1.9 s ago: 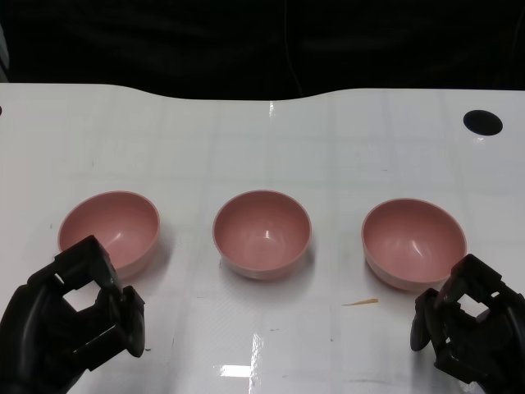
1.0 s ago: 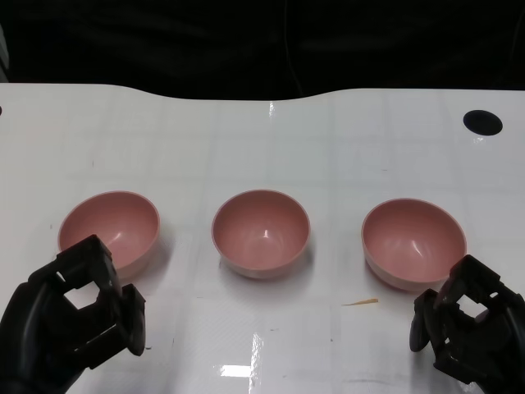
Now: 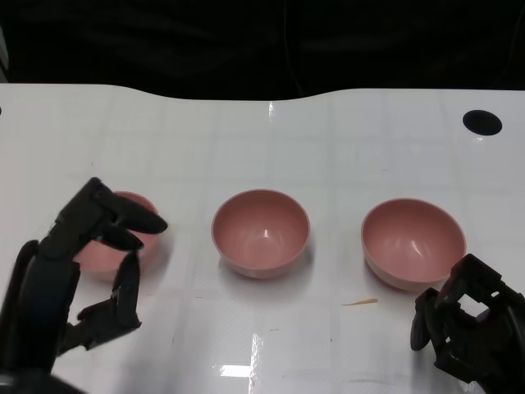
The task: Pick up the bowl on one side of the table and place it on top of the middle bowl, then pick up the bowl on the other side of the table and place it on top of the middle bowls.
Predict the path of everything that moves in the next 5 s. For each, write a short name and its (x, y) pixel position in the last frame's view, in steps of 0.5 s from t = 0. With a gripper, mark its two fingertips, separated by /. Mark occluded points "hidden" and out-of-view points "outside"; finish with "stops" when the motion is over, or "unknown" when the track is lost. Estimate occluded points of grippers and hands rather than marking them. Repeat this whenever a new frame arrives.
pink bowl: (110, 235) (110, 235) (110, 235) (110, 235) (110, 235) (110, 235) (110, 235) (110, 235) (110, 233) (113, 227) (125, 217)
left gripper: (133, 253)/(166, 227) (120, 300)/(145, 221) (110, 311)/(130, 219) (122, 305)/(138, 220) (134, 299)/(147, 222) (142, 294)/(153, 224) (134, 293)/(148, 229) (126, 292)/(144, 234) (133, 288)/(144, 243) (136, 277)/(141, 238) (145, 263)/(146, 229)
right gripper: (432, 294)/(416, 350) (430, 294)/(413, 350) (425, 294)/(409, 348) (423, 294)/(408, 349) (422, 295)/(406, 350) (421, 295)/(404, 351) stops

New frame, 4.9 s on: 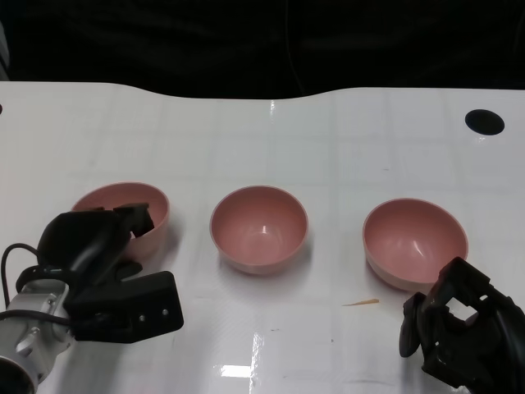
pink bowl: (120, 223) (144, 194) (180, 166) (221, 170) (241, 179) (250, 184) (257, 195) (263, 210) (265, 215) (263, 219) (259, 223)
left gripper: (141, 268)/(143, 234) (159, 242)/(161, 209) (183, 221)/(192, 191) (212, 224)/(226, 195) (229, 231)/(245, 203) (238, 236)/(255, 209) (244, 246)/(263, 217) (248, 259)/(270, 227) (251, 263)/(272, 231) (249, 267)/(269, 234) (246, 269)/(266, 237)

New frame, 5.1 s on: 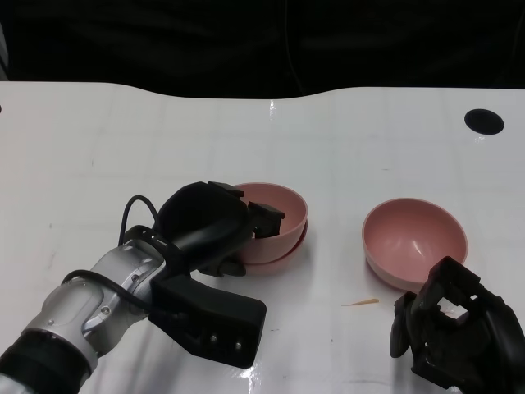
pink bowl: (258, 223) (256, 225) (255, 223) (253, 220) (254, 217) (257, 210) (258, 202) (260, 204) stops
pink bowl: (259, 230) (256, 224) (255, 220) (255, 217) (255, 216) (258, 215) stops
left gripper: (245, 270)/(265, 237) (244, 273)/(263, 241) (244, 272)/(262, 241) (243, 270)/(262, 239) (242, 266)/(261, 237) (243, 258)/(264, 232) (244, 253)/(266, 234) (257, 261)/(282, 208) (266, 261)/(290, 187) (257, 243)/(283, 188) (189, 232)/(226, 236)
right gripper: (411, 297)/(395, 356) (412, 298)/(395, 356) (412, 298)/(396, 356) (412, 298)/(396, 357) (412, 299)/(396, 357) (412, 299)/(396, 358) (412, 300)/(397, 359) (413, 300)/(397, 359) (413, 299)/(397, 358) (417, 297)/(400, 356) (422, 295)/(406, 353)

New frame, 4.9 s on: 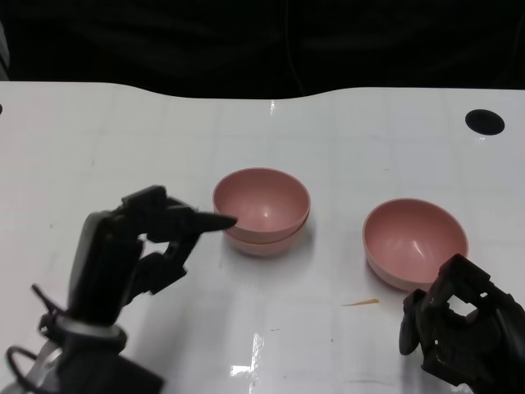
pink bowl: (413, 244) (413, 244) (413, 244) (413, 244) (413, 244) (413, 244) (413, 244) (413, 234) (406, 199) (399, 165) (337, 140)
left gripper: (199, 222)/(237, 221) (152, 272)/(182, 299) (128, 309)/(148, 339) (135, 326)/(146, 322) (143, 342)/(144, 305) (147, 339)/(146, 294) (148, 335)/(147, 291) (145, 333)/(144, 289) (146, 332)/(145, 286) (146, 330)/(146, 283) (149, 329)/(150, 283)
right gripper: (421, 295)/(404, 354) (426, 294)/(410, 352) (426, 296)/(408, 332) (416, 302)/(395, 287) (406, 309)/(382, 242) (404, 318)/(377, 247) (402, 320)/(374, 255) (400, 287)/(381, 247) (394, 253)/(384, 211) (388, 218)/(387, 176) (336, 196)/(328, 157)

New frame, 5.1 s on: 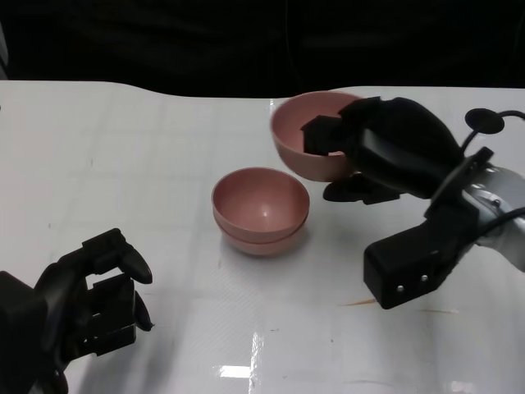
pink bowl: (322, 136) (271, 161) (268, 169) (266, 177) (265, 182) (263, 185) (260, 190) (258, 192) (259, 195) (260, 199) (260, 199)
left gripper: (149, 329)/(150, 283) (150, 329)/(150, 284) (149, 333)/(150, 288) (149, 337)/(151, 292) stops
right gripper: (324, 194)/(314, 154) (285, 217)/(267, 180) (280, 222)/(263, 186) (275, 228)/(258, 191) (274, 233)/(258, 200) (275, 238)/(258, 208) (272, 243)/(254, 213) (271, 246)/(252, 215) (272, 251)/(245, 208) (274, 261)/(230, 192) (273, 263)/(226, 189)

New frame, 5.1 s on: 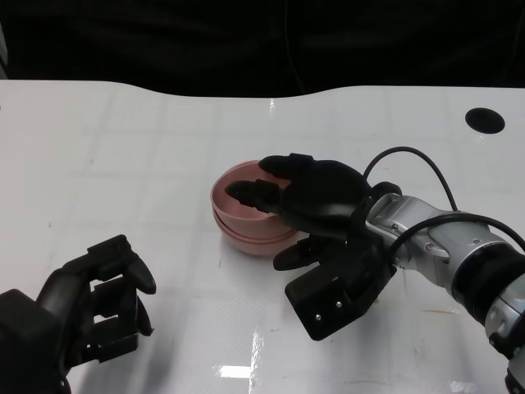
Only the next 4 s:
left gripper: (149, 335)/(153, 293) (150, 335)/(155, 292) (151, 334)/(156, 291) (151, 331)/(155, 287) (149, 329)/(151, 286) (148, 329)/(150, 285) (149, 333)/(148, 286) (146, 332)/(141, 286) (145, 328)/(134, 286)
right gripper: (273, 263)/(226, 190) (275, 263)/(226, 190) (284, 266)/(234, 193) (315, 254)/(274, 159) (349, 271)/(327, 178) (379, 280)/(361, 242) (405, 322)/(384, 276) (409, 332)/(404, 281) (407, 331)/(399, 287)

